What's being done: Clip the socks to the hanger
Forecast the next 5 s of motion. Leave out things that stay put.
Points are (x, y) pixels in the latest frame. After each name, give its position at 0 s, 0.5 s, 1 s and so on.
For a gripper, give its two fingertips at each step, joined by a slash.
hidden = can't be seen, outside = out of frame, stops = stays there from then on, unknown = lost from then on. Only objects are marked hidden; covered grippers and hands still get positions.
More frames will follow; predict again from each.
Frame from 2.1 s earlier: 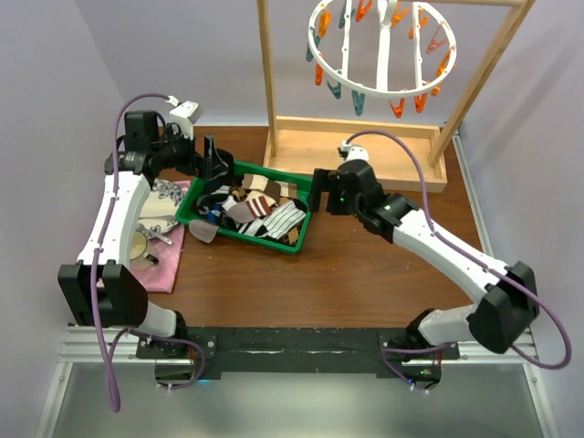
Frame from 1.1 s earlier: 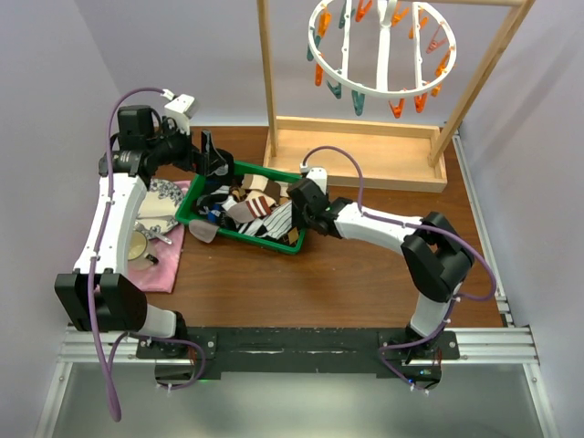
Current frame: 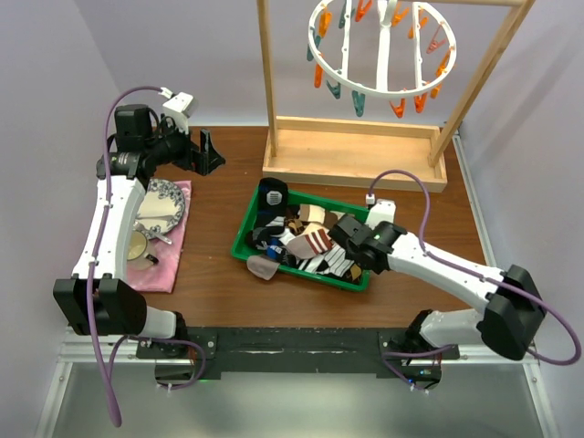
green plastic bin of socks: (305, 237) (305, 237) (305, 237) (312, 235) (327, 230) (315, 234) (348, 227) (390, 219) (394, 218) (392, 218) (375, 220)
beige sock with maroon stripes: (309, 244) (309, 244) (309, 244) (316, 238) (330, 226) (320, 231) (351, 228) (393, 222) (398, 221) (396, 221) (380, 222)
robot's left gripper: (199, 148)/(224, 160) (199, 146)/(224, 157) (185, 131)/(214, 138) (188, 130)/(216, 136) (189, 130)/(217, 136) (194, 129)/(221, 134) (198, 129)/(224, 136) (236, 119)/(260, 130) (249, 102)/(276, 112) (248, 83)/(278, 91) (262, 80)/(283, 88)
robot's right gripper: (361, 251)/(390, 256) (285, 199)/(313, 198) (238, 213)/(262, 209) (243, 216)/(255, 214) (259, 247)/(263, 245) (245, 247)/(249, 246) (263, 228)/(291, 221) (323, 217)/(350, 217) (319, 222)/(341, 221) (323, 219)/(340, 218) (316, 232)/(319, 232)

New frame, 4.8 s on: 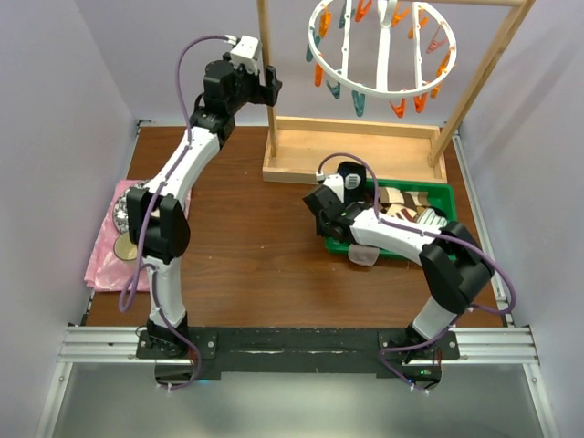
green plastic bin of socks: (391, 218) (354, 223) (317, 224) stops
wooden rack with tray base: (380, 102) (380, 102) (380, 102) (380, 102) (380, 102) (380, 102) (380, 102) (380, 102) (368, 103) (347, 103) (339, 103)
round white hanger with colored clips: (381, 47) (381, 47) (381, 47) (381, 47) (381, 47) (381, 47) (381, 47) (381, 47) (371, 48) (348, 49) (338, 50)
beige sock with maroon stripes: (395, 222) (360, 224) (323, 225) stops
robot's left gripper: (254, 74)/(281, 83) (266, 84)/(284, 92) (263, 110)/(277, 116) (262, 111)/(272, 116) (227, 108)/(234, 111) (250, 99)/(276, 112) (257, 84)/(283, 93) (266, 80)/(276, 83) (251, 81)/(260, 83) (231, 88)/(240, 90) (229, 91)/(238, 94)
robot's right gripper: (323, 227)/(329, 226) (291, 245)/(294, 244) (241, 250)/(266, 246) (330, 172)/(363, 179) (405, 160)/(434, 175) (425, 157)/(453, 175) (430, 137)/(457, 154) (444, 121)/(471, 138) (447, 112)/(475, 127) (428, 108)/(455, 119) (422, 107)/(447, 114)

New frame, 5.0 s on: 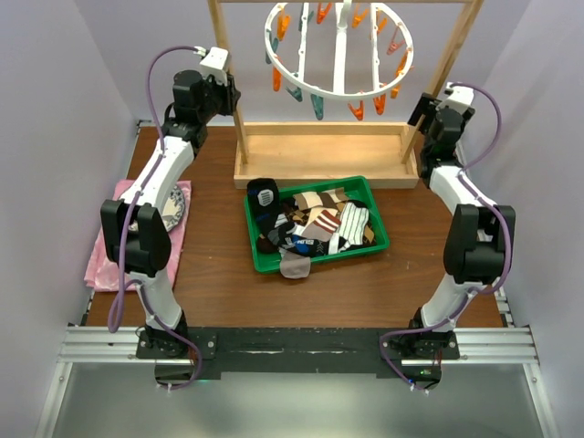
green plastic bin of socks: (316, 224) (316, 228) (314, 236) (313, 248) (316, 254) stops
wooden rack with tray base: (339, 103) (336, 107) (333, 114) (331, 122) (334, 127) (335, 126) (335, 126) (334, 126) (332, 128) stops
round white hanger with colored clips: (339, 49) (335, 55) (333, 66) (332, 79) (332, 84) (336, 84) (337, 83) (336, 83) (332, 87) stops
beige sock with maroon stripes: (322, 225) (321, 230) (319, 240) (318, 253) (320, 260) stops
robot's left gripper: (229, 91)/(238, 94) (227, 92)/(236, 94) (220, 107)/(227, 109) (217, 131)/(223, 133) (223, 161)/(225, 162) (209, 149)/(234, 159) (211, 117)/(237, 126) (219, 116)/(225, 118) (214, 126)/(219, 128) (206, 131)/(227, 138) (190, 140)/(224, 150)
robot's right gripper: (422, 107)/(449, 115) (423, 112)/(428, 114) (421, 132)/(426, 133) (423, 141)/(428, 143) (425, 150)/(430, 152) (418, 149)/(432, 155) (416, 146)/(433, 153) (427, 140)/(435, 143) (424, 140)/(432, 143) (416, 137)/(435, 145) (423, 124)/(448, 135)

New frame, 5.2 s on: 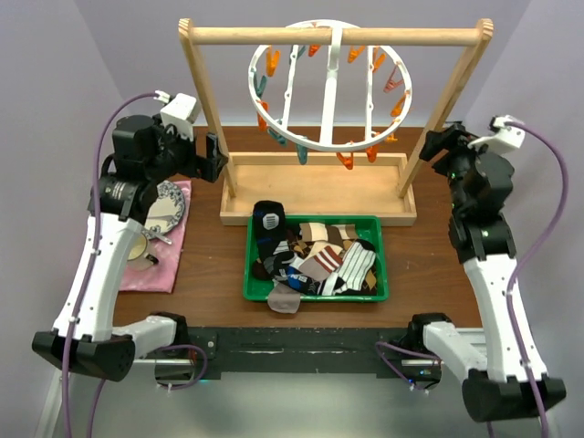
robot's left gripper: (194, 145)/(227, 158) (237, 130)/(259, 156) (266, 107)/(283, 129) (280, 122)/(289, 139) (278, 152)/(286, 169) (249, 158)/(265, 175) (240, 160)/(257, 177) (240, 159)/(257, 177) (242, 159)/(258, 177) (248, 147)/(267, 165) (260, 128)/(276, 141)
robot's right gripper: (431, 132)/(456, 142) (401, 142)/(425, 138) (368, 153)/(389, 136) (319, 133)/(341, 116) (304, 110)/(330, 91) (272, 145)/(299, 119) (275, 210)/(287, 197) (283, 167)/(300, 155) (283, 154)/(294, 146) (285, 152)/(289, 149) (285, 153)/(288, 151)

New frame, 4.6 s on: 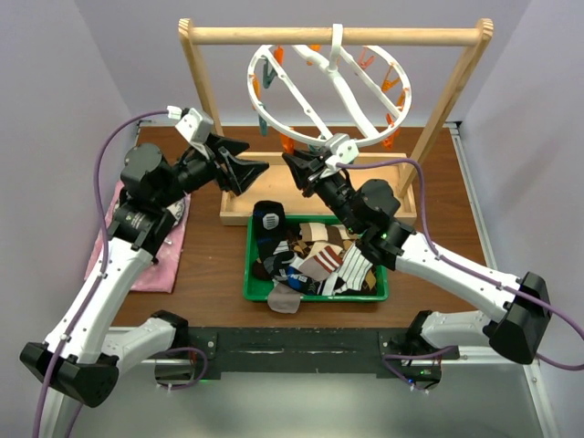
robot's left gripper: (248, 145)/(267, 163) (261, 128)/(277, 140) (271, 126)/(285, 139) (273, 131)/(285, 144) (278, 136)/(290, 148) (284, 133)/(295, 142) (286, 134)/(292, 138) (285, 132)/(290, 135) (282, 133)/(286, 136) stops
robot's right gripper: (285, 152)/(289, 149) (285, 154)/(288, 151) (284, 155)/(288, 153) (284, 157)/(288, 154) (283, 157)/(286, 154) (279, 156)/(283, 153) (279, 156)/(283, 153) (277, 158)/(285, 152) (300, 188)/(312, 179) (313, 234)/(320, 230) (325, 257)/(338, 255)

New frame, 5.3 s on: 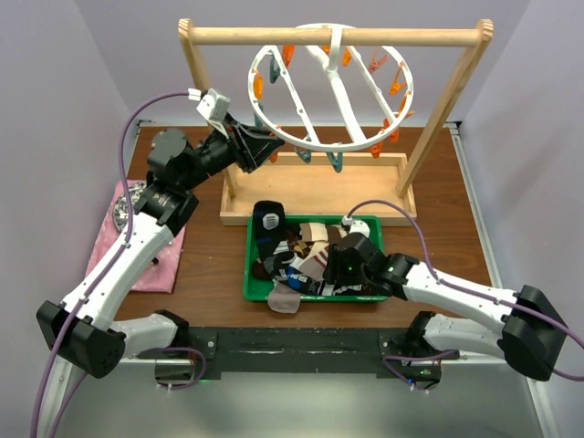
beige sock with maroon stripes: (318, 264) (317, 262) (316, 262) (316, 262) (317, 261) (316, 260) (315, 260) (313, 259) (313, 260) (312, 257) (312, 243)
robot's right gripper: (325, 275)/(339, 274) (326, 264)/(339, 265) (327, 255)/(333, 255) (325, 235)/(330, 234) (333, 262)/(344, 264) (329, 255)/(338, 257) (328, 253)/(335, 255) (327, 248)/(327, 248) (322, 254)/(330, 256) (321, 251)/(322, 252) (319, 226)/(319, 226)

